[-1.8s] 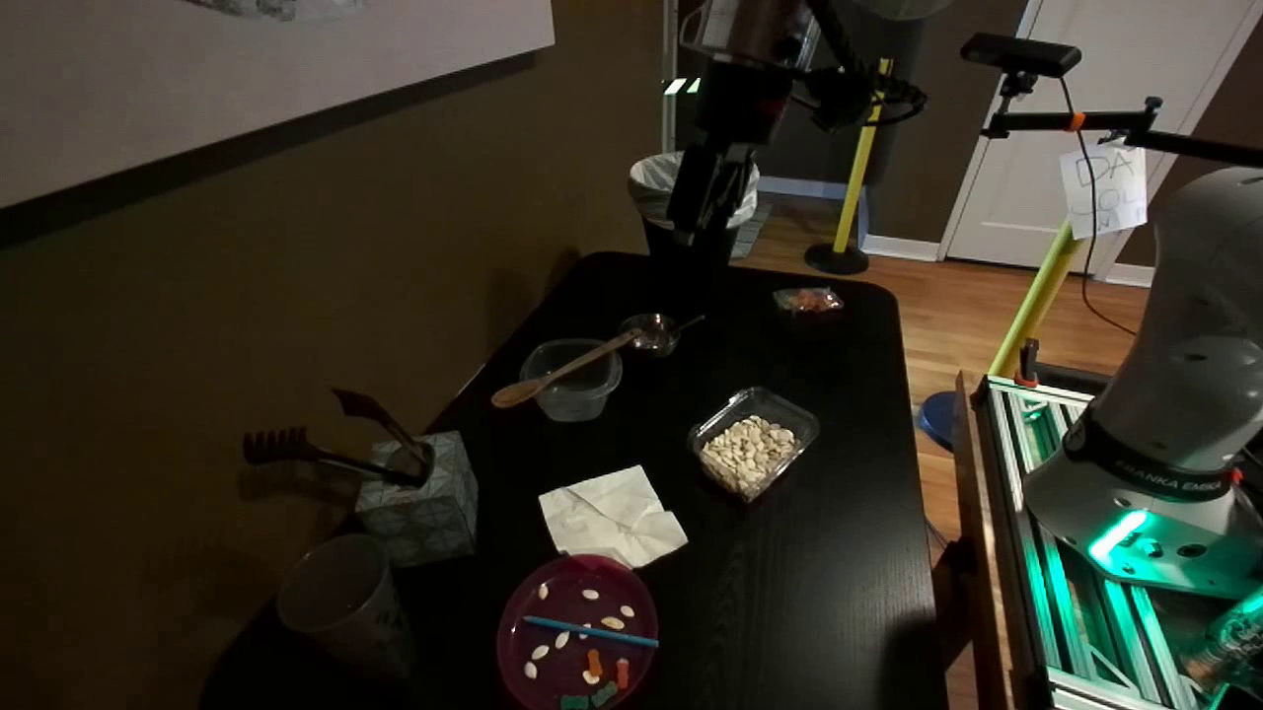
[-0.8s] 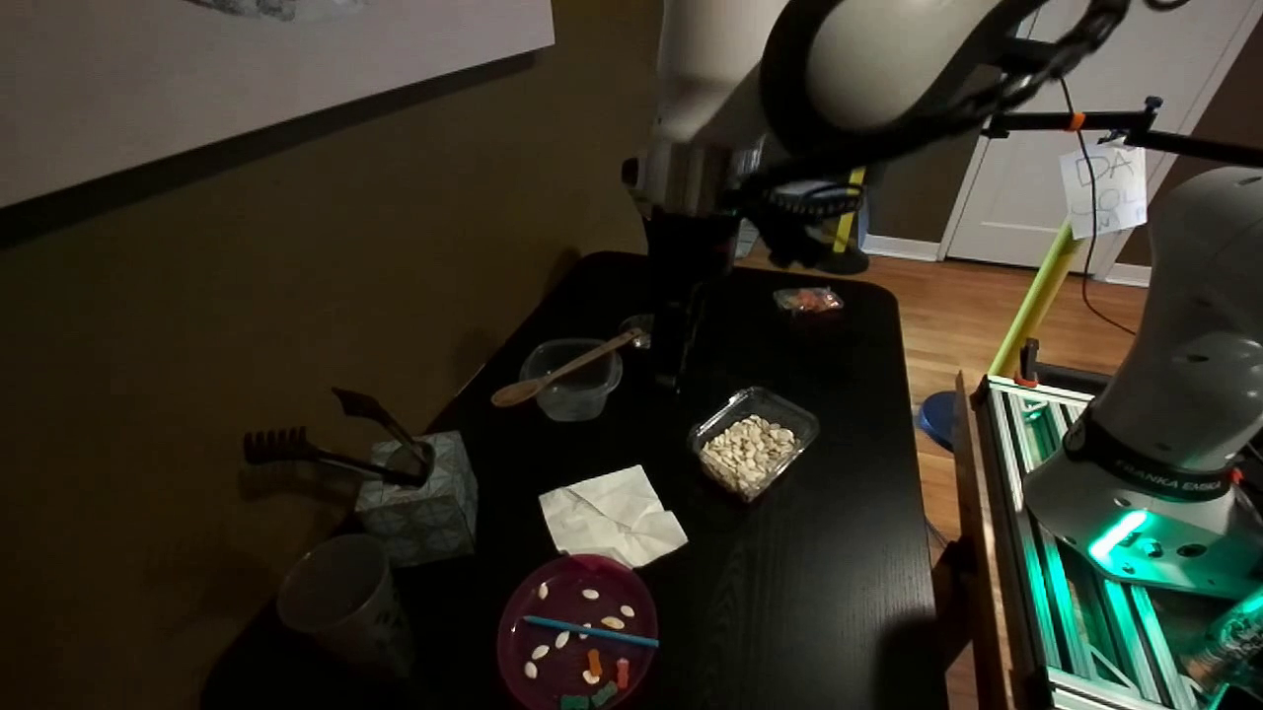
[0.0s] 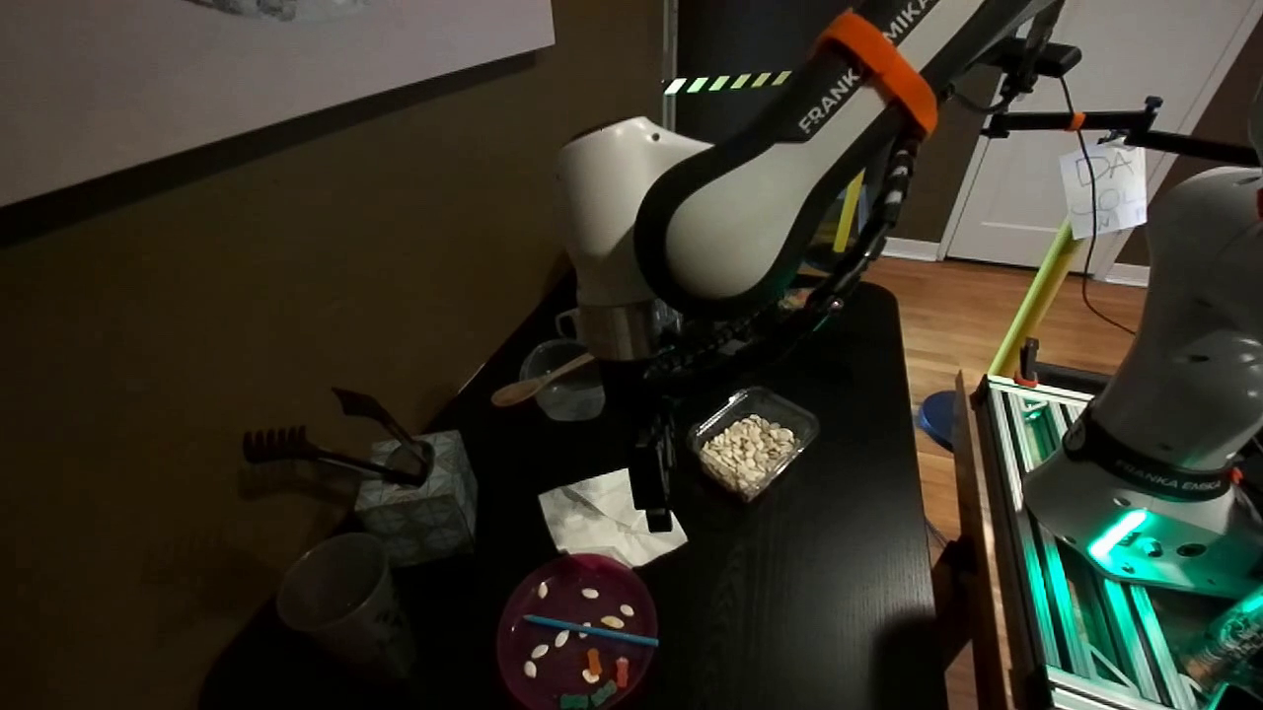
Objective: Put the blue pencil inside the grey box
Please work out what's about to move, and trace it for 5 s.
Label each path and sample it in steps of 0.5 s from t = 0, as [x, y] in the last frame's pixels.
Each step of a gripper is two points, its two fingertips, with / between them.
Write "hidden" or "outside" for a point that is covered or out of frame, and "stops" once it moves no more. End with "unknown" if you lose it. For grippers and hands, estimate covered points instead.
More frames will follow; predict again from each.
blue pencil: [592, 631] [592, 631] [592, 631] [592, 631] [586, 636] [565, 633] [523, 590] [463, 518] [482, 454] [482, 447] [455, 389]
gripper: [666, 470]/[663, 524] [676, 556]/[679, 621] [641, 590]/[650, 663] [623, 600]/[626, 658] [622, 629]/[622, 653] [616, 639]/[615, 646] [562, 595]/[560, 601] [495, 543]/[493, 548] [513, 479]/[511, 483] [514, 488]/[512, 492] [467, 427]/[464, 429]

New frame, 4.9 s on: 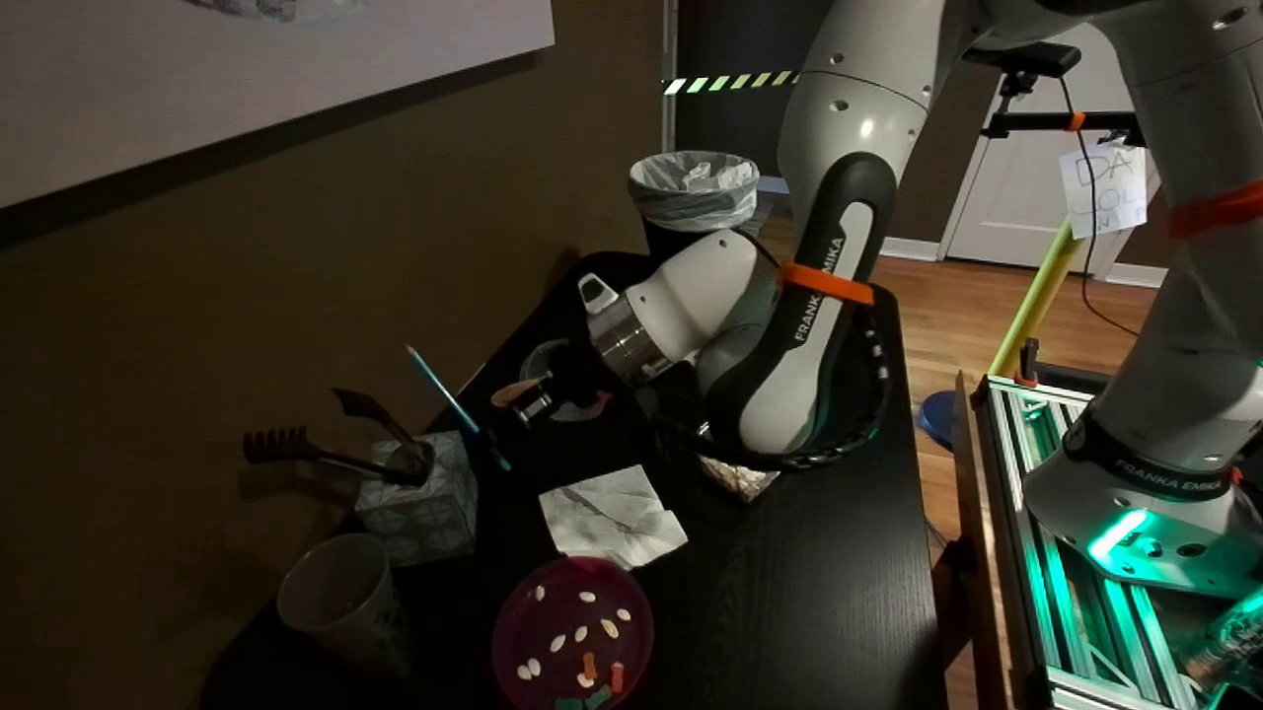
blue pencil: [458, 408] [438, 264] [417, 265] [395, 263] [347, 266] [321, 280] [323, 297] [326, 300] [338, 295] [356, 290] [343, 298]
gripper: [479, 445]/[476, 448] [439, 300]/[435, 300] [417, 304]/[412, 305] [397, 298]/[392, 298] [336, 307]/[331, 309] [327, 325]/[322, 329] [329, 339]/[325, 343] [332, 345]/[327, 349] [347, 334]/[318, 364] [363, 327]/[319, 372] [348, 336]/[300, 384]

